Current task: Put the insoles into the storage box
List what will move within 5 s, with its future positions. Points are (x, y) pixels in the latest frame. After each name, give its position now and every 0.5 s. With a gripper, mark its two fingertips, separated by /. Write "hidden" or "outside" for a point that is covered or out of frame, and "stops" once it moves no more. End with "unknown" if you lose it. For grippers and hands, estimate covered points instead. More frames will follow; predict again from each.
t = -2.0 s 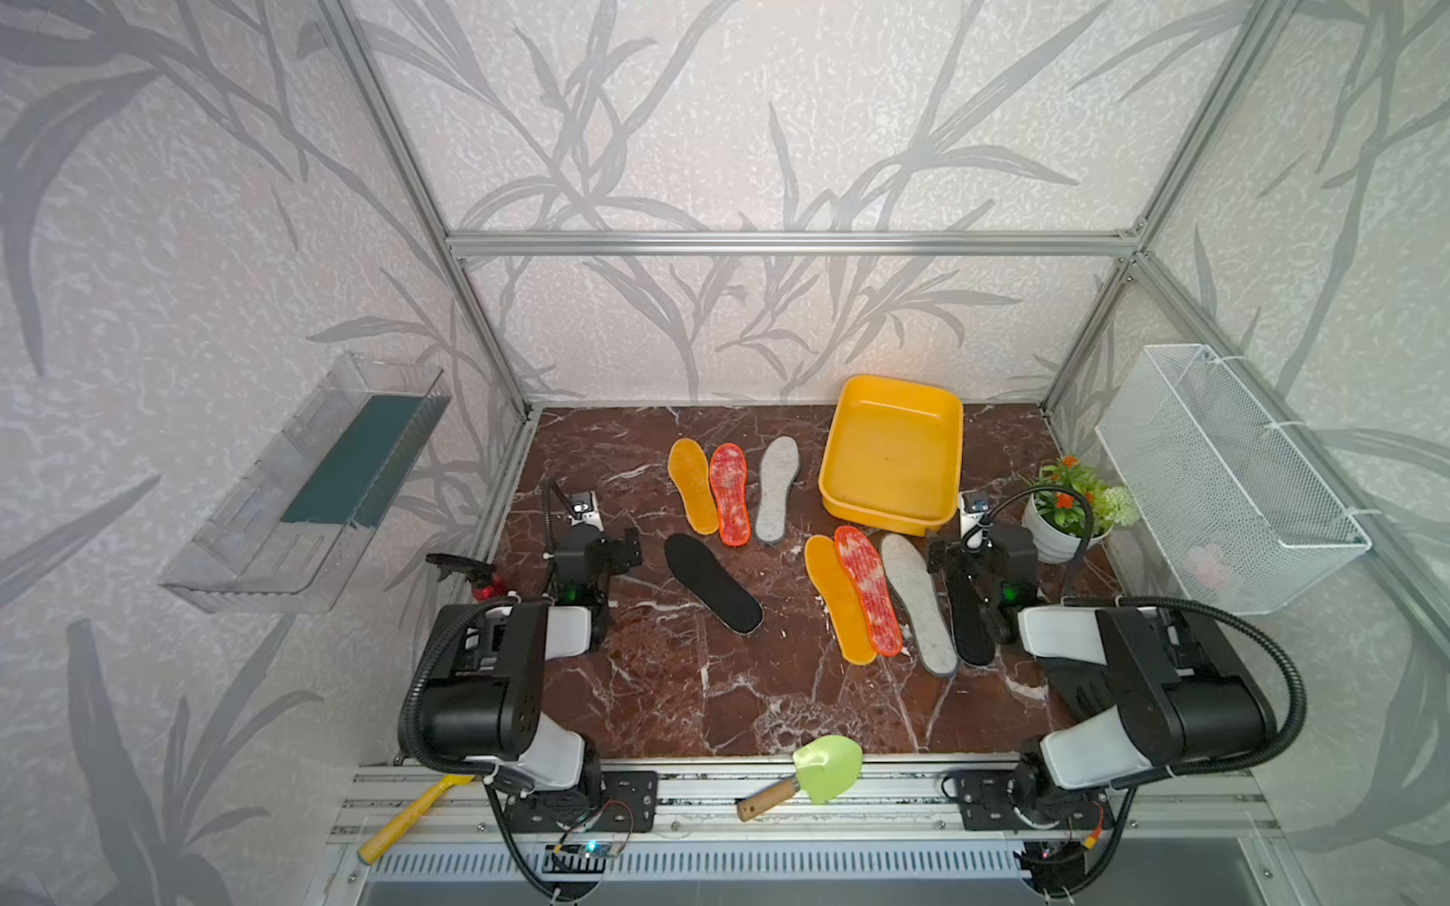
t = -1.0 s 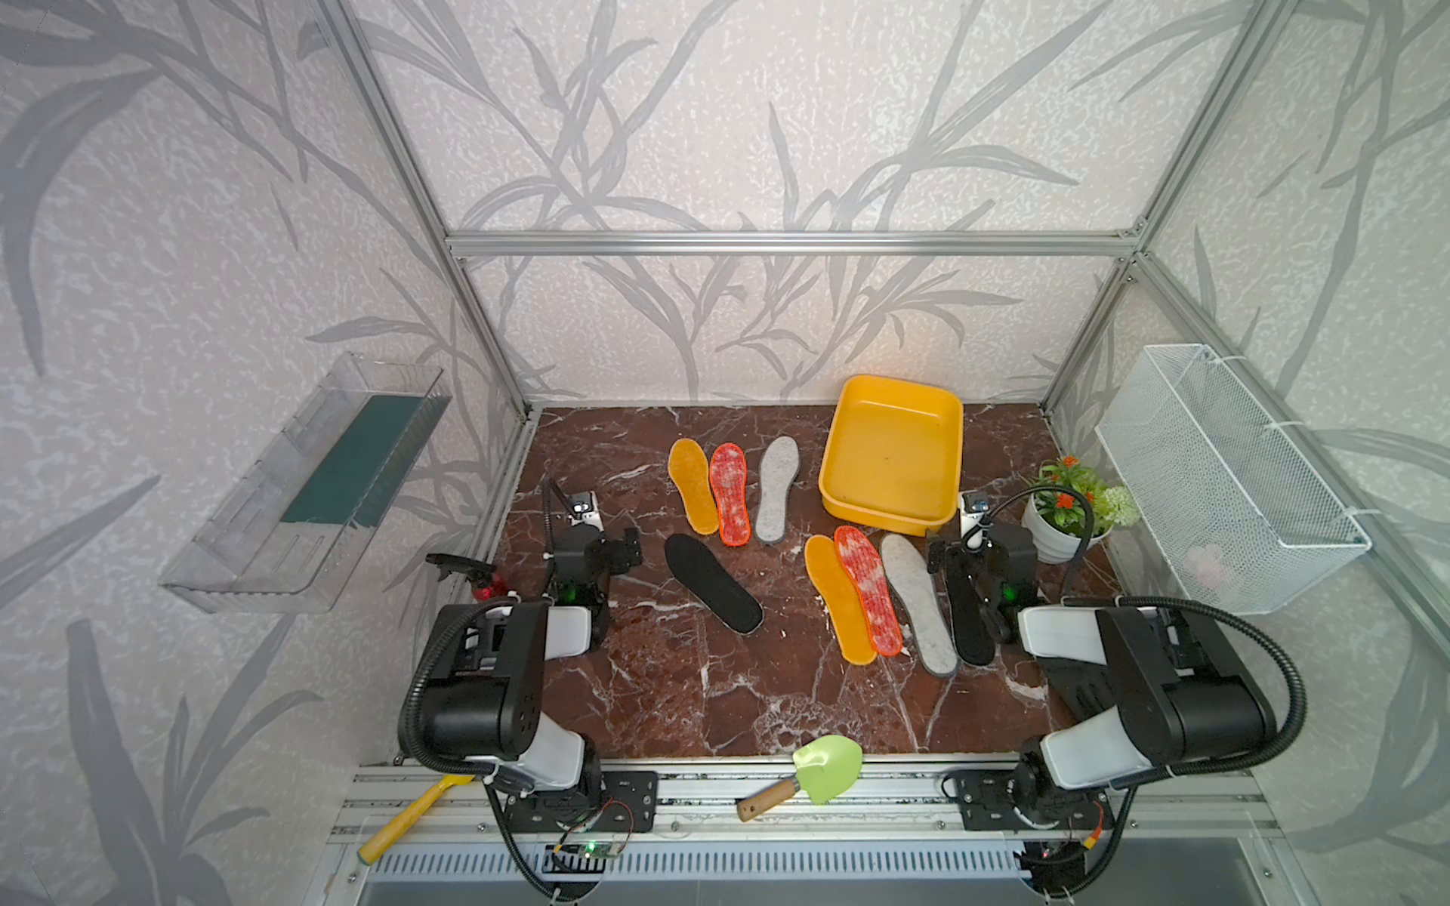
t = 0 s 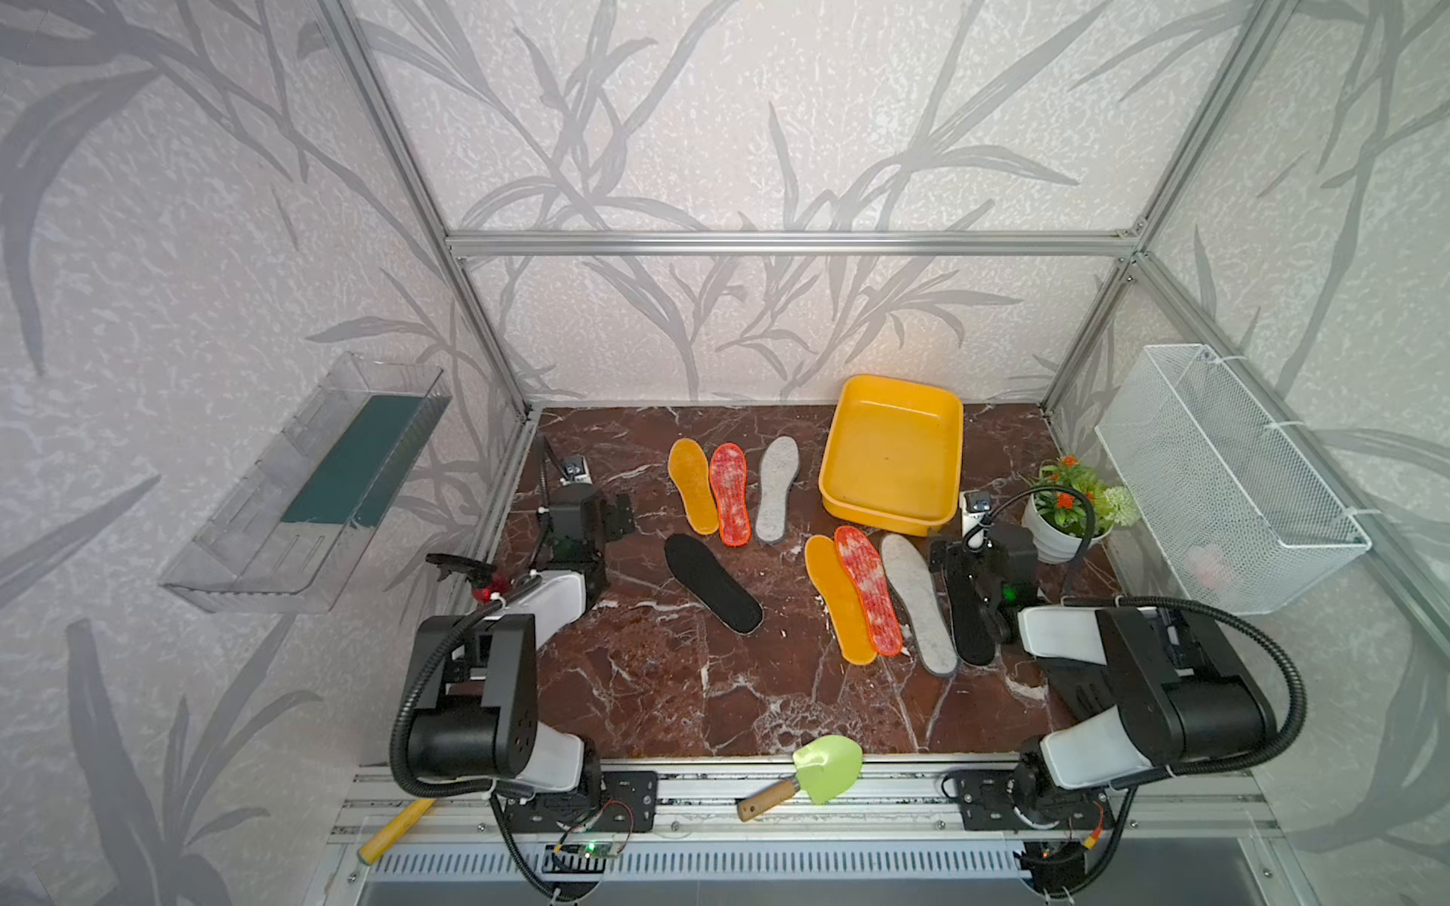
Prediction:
yellow insole: (693, 487) (693, 487) (693, 487) (693, 487) (693, 487) (693, 487) (692, 489) (689, 489) (688, 482) (694, 460) (740, 461)
robot's left gripper: (561, 506)/(617, 497) (572, 498)/(628, 482) (627, 507)/(676, 485) (648, 525)/(691, 501) (665, 515)/(696, 498) (673, 509)/(696, 499) (674, 513)/(690, 507) (680, 510)/(686, 508) (683, 508)/(683, 508) (675, 460)/(676, 460) (720, 454)/(721, 454)
robot's right gripper: (932, 531)/(986, 525) (940, 491)/(997, 487) (898, 502)/(944, 496) (901, 521)/(949, 517) (907, 524)/(954, 521) (907, 530)/(954, 527) (909, 532)/(955, 528) (912, 535)/(959, 532) (905, 534)/(950, 532) (886, 533)/(926, 533) (857, 508)/(888, 515)

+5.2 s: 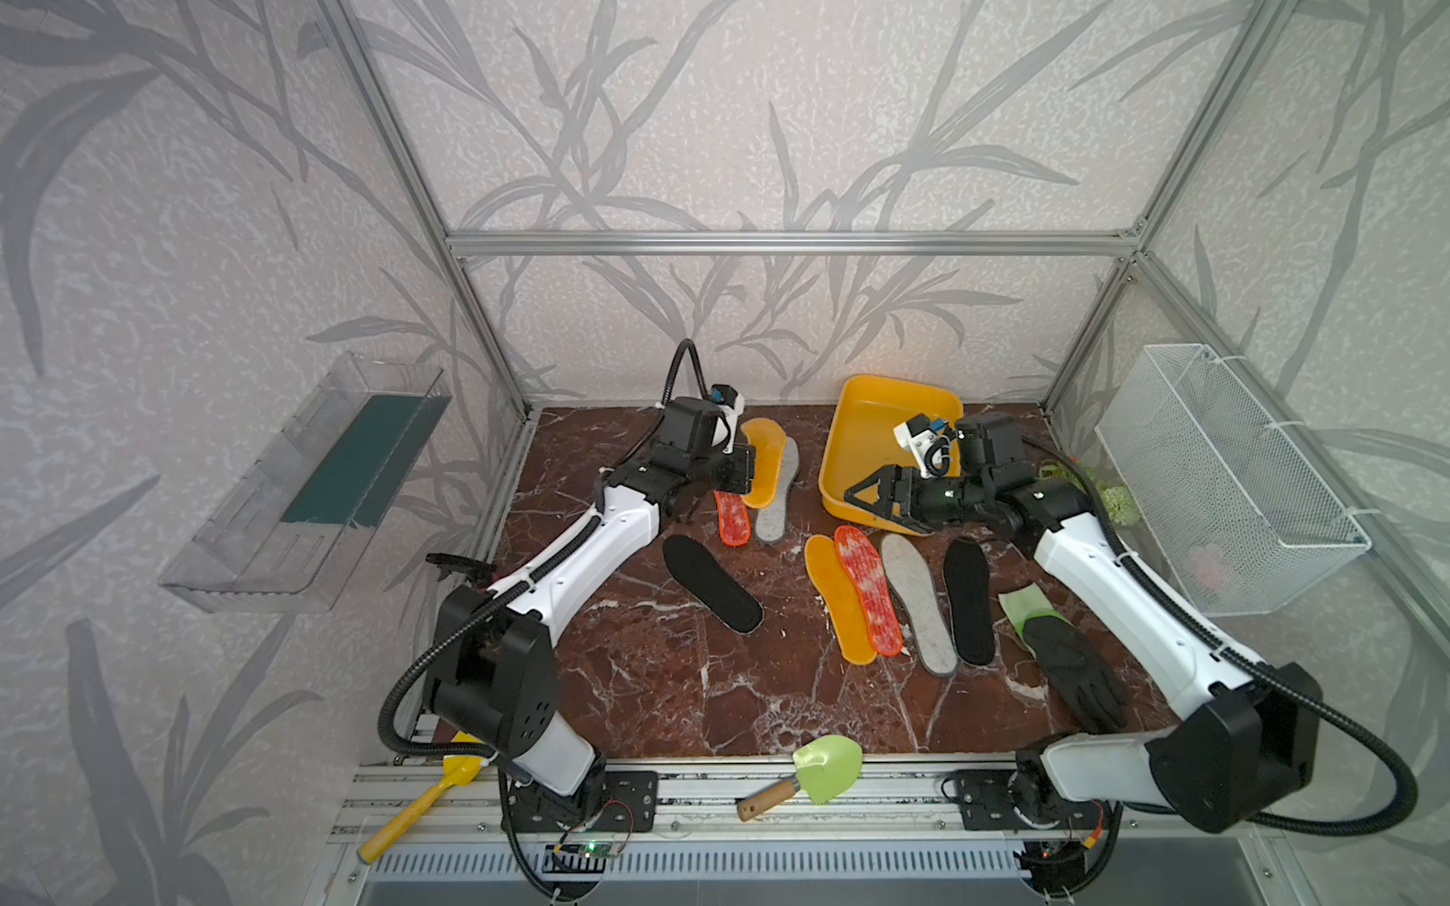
yellow insole: (759, 462) (802, 456) (810, 456) (808, 458) (809, 461) (817, 460) (822, 458) (832, 448) (866, 436) (887, 429) (866, 433)
robot's left gripper: (754, 459)/(755, 460) (791, 460)/(792, 460) (806, 464)/(807, 465) (806, 467)/(807, 467) (805, 466)/(806, 466) (811, 466)/(811, 467) (808, 475)/(809, 476) (812, 475)/(812, 476) (785, 469)/(824, 492) (695, 468)/(752, 478) (687, 474)/(743, 482)
robot's right gripper: (845, 496)/(871, 508) (833, 469)/(848, 486) (827, 455)/(835, 468) (824, 438)/(829, 449) (819, 438)/(823, 453) (822, 428)/(823, 444) (829, 437)/(832, 446) (839, 436)/(840, 437) (860, 428)/(860, 429) (890, 420)/(892, 420) (866, 432)/(868, 433)

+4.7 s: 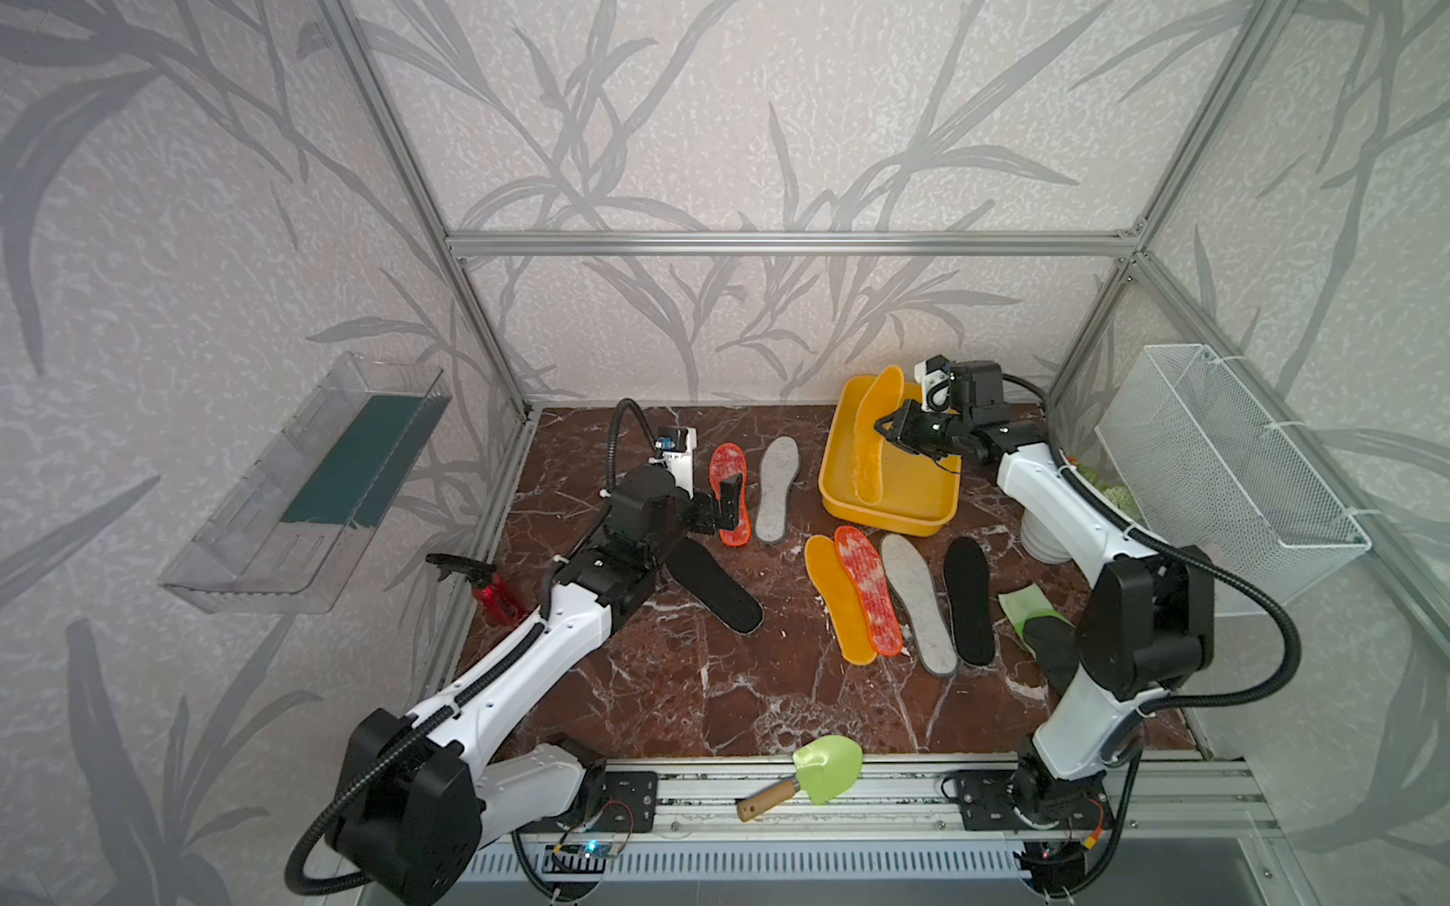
robot's right gripper: (877, 424)/(879, 425) (864, 423)/(865, 424) (866, 419)/(867, 420) (862, 443)/(863, 443) (868, 450)/(869, 451) (867, 442)/(869, 442) (867, 451)/(869, 453) (864, 450)/(875, 454) stops

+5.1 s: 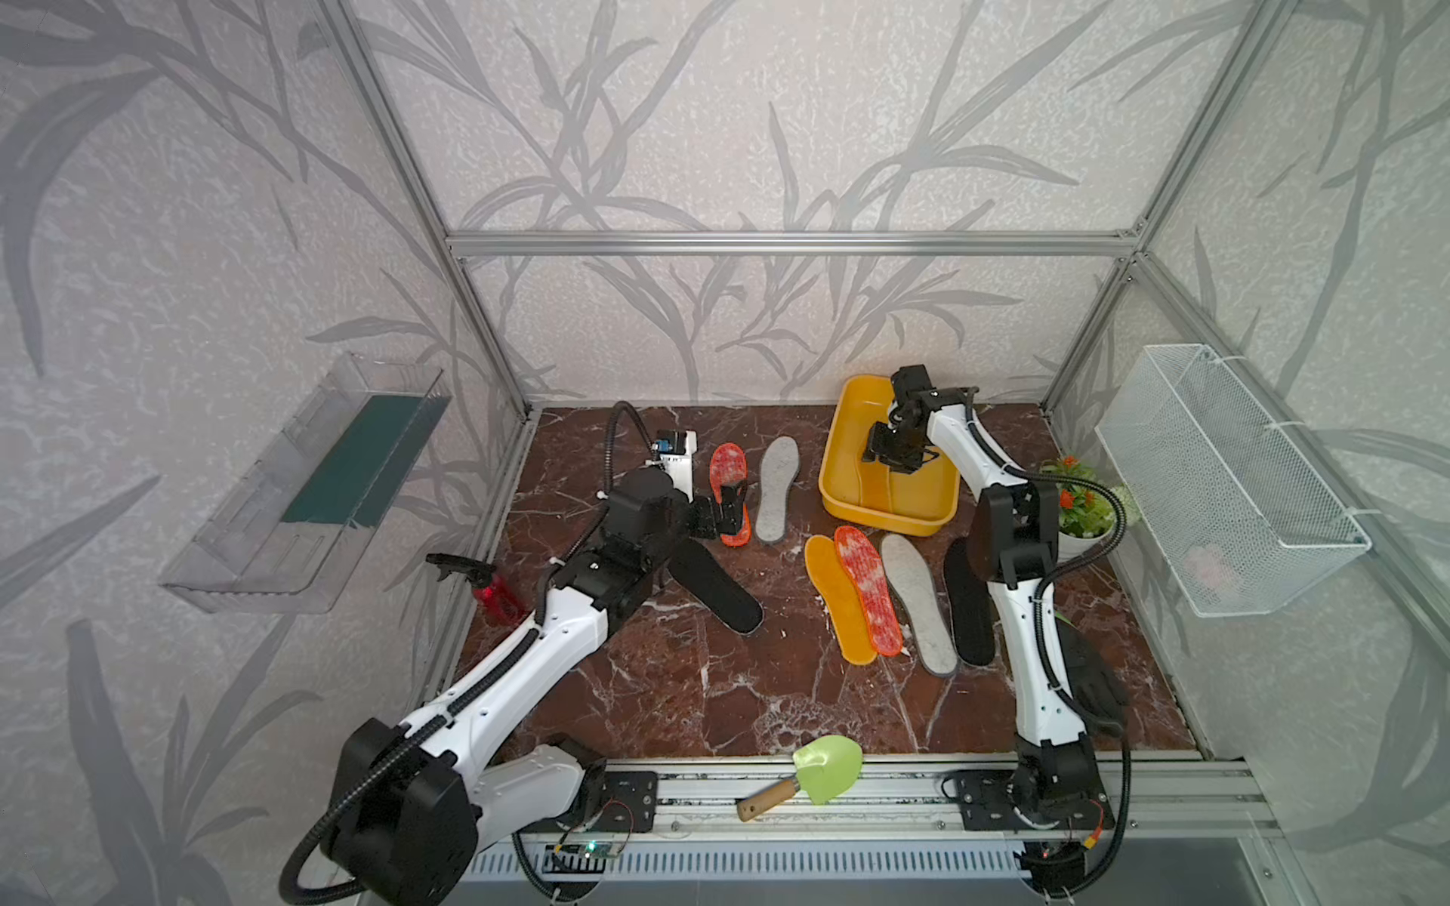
robot's right gripper: (862, 458)/(885, 467) (866, 456)/(896, 466) (867, 471)/(898, 476) (855, 485)/(883, 491) (851, 472)/(877, 482) (845, 467)/(868, 480) (842, 457)/(865, 470) (842, 446)/(863, 460) (845, 445)/(866, 458) (849, 442)/(869, 455) (847, 430)/(867, 443)

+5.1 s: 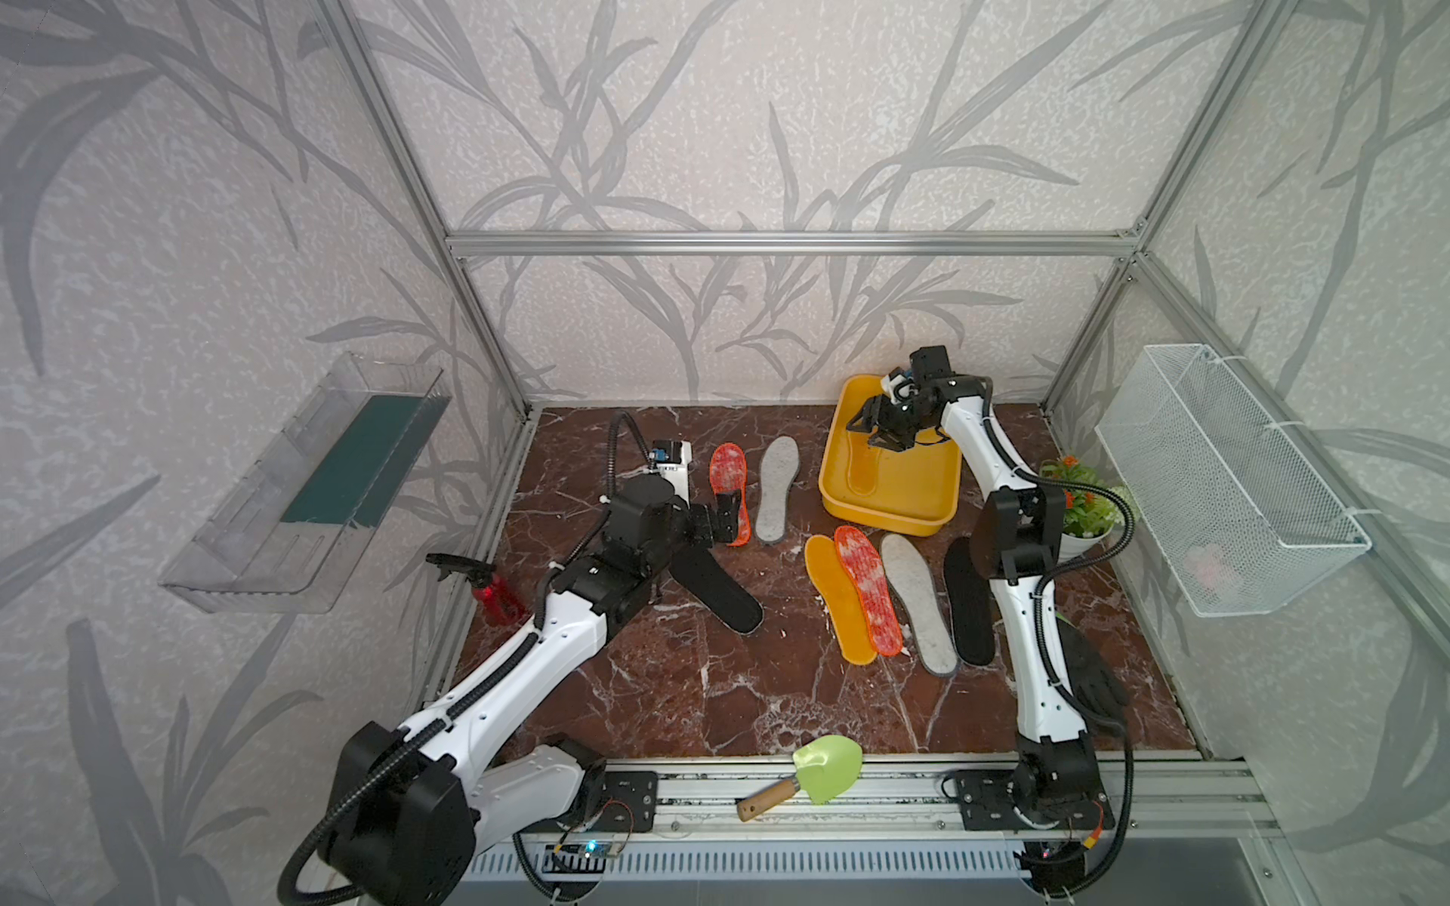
yellow insole: (841, 598) (841, 598) (841, 598) (841, 598) (841, 598) (826, 595) (814, 593) (809, 595) (810, 597) stops
robot's left gripper: (684, 492)/(738, 494) (724, 540)/(775, 540) (770, 573)/(822, 569) (793, 584)/(846, 576) (783, 586)/(832, 581) (783, 581)/(818, 581) (771, 577)/(797, 576) (784, 577)/(794, 577) (788, 577)/(789, 577) (776, 580)/(803, 577) (778, 583)/(817, 575)
robot's right gripper: (848, 426)/(867, 439) (861, 427)/(884, 437) (882, 522)/(907, 528) (879, 609)/(905, 611) stops

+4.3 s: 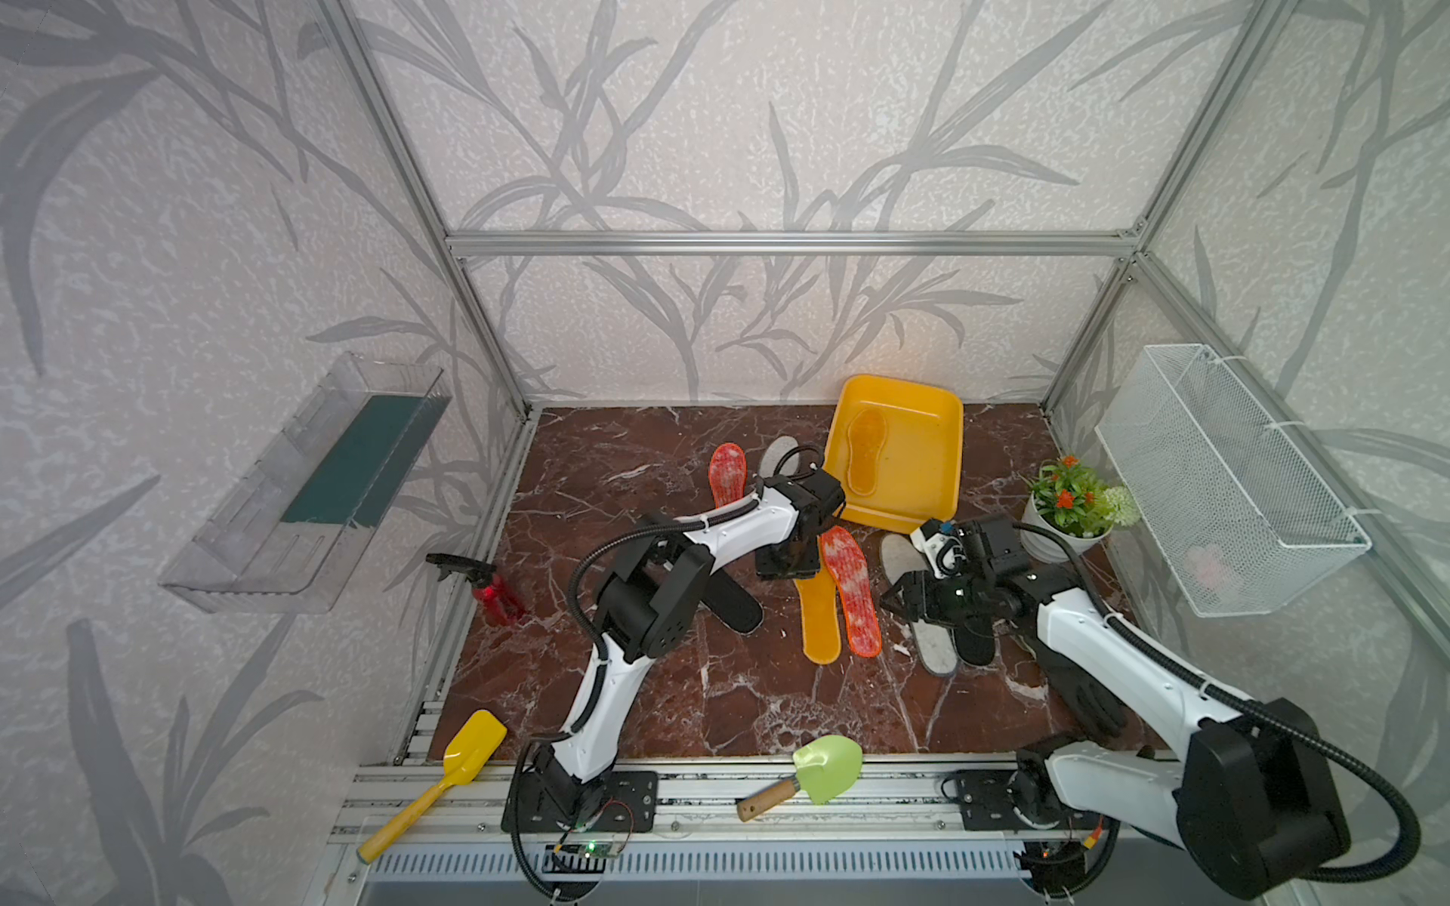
yellow insole: (816, 596) (820, 596) (824, 596) (824, 596) (818, 596) (812, 596) (803, 597) (794, 598) (793, 586) (821, 547) (838, 537)
robot's left gripper: (773, 578)/(798, 576) (779, 582)/(816, 574) (790, 577)/(830, 570) (790, 589)/(825, 585) (795, 588)/(813, 587) (799, 588)/(807, 588) (801, 588)/(803, 588) (795, 586)/(795, 586) (783, 575)/(784, 575) (812, 530)/(813, 530) (834, 518)/(835, 518)
robot's right gripper: (881, 603)/(904, 608) (879, 604)/(902, 608) (880, 605)/(903, 609) (885, 614)/(907, 619) (886, 616)/(908, 622) (891, 613)/(913, 619) (892, 615)/(916, 621) (889, 596)/(912, 602) (887, 588)/(910, 593) (879, 560)/(899, 566) (863, 535)/(879, 542)

